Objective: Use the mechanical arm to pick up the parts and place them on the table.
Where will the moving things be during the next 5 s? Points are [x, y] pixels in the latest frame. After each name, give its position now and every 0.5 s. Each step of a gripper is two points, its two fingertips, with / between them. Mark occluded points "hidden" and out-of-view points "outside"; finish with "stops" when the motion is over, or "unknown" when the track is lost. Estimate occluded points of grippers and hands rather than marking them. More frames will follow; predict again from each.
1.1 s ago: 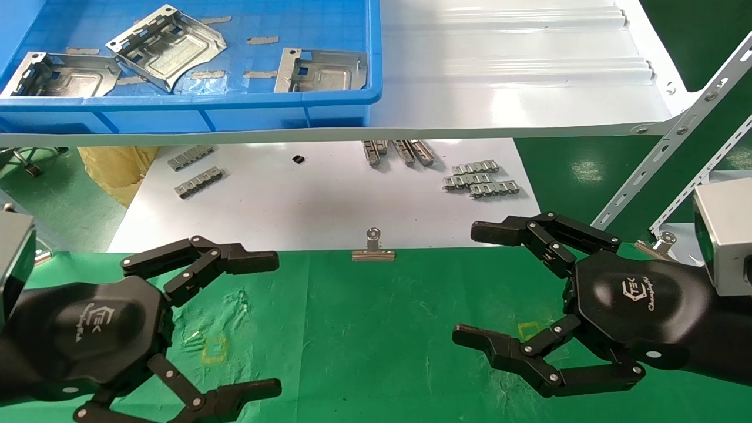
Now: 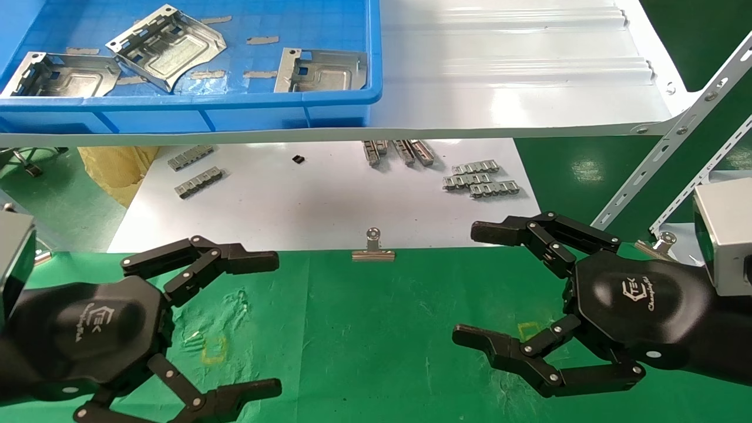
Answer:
stamped metal bracket: [167, 48] [167, 48] [167, 48] [167, 48] [167, 48] [167, 48] [167, 48] [166, 48] [165, 47] [166, 34] [204, 23]
robot's left gripper: [277, 371]/[274, 267] [277, 371]/[274, 267] [277, 371]/[274, 267] [277, 371]/[274, 267] [277, 365]/[274, 261] [273, 133]/[245, 66] outside [169, 30]/[125, 1] [155, 43]/[125, 23] [144, 18]/[133, 11] outside
robot's right gripper: [462, 329]/[472, 226] [458, 322]/[468, 229] [449, 302]/[456, 242] [445, 279]/[447, 260] [445, 272]/[446, 266] [445, 272]/[446, 266] [445, 283]/[448, 257] [451, 308]/[459, 238] [460, 326]/[470, 228] stops

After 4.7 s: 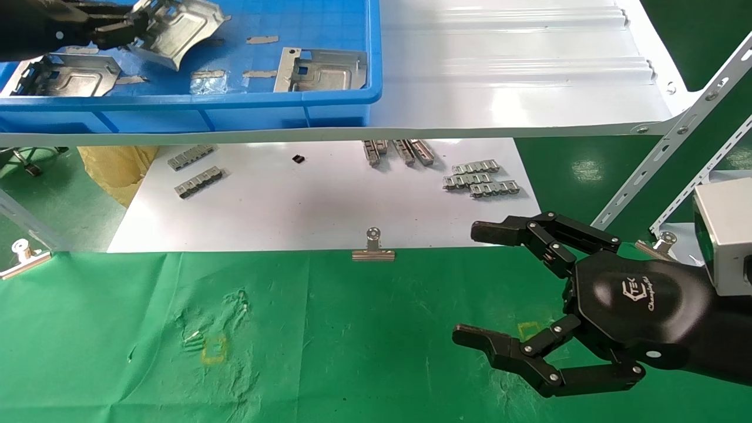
stamped metal bracket: [168, 21] [228, 24] [246, 139] [236, 270] [206, 359] [206, 352] stops
robot's left gripper: [148, 2]/outside outside [238, 23]/[235, 12] [238, 221]/[238, 210] [213, 304]/[214, 296] [213, 315]/[215, 306] [233, 321]/[234, 296] [238, 330]/[238, 282] [260, 333]/[257, 271] [277, 333]/[272, 263] [282, 343]/[277, 260]

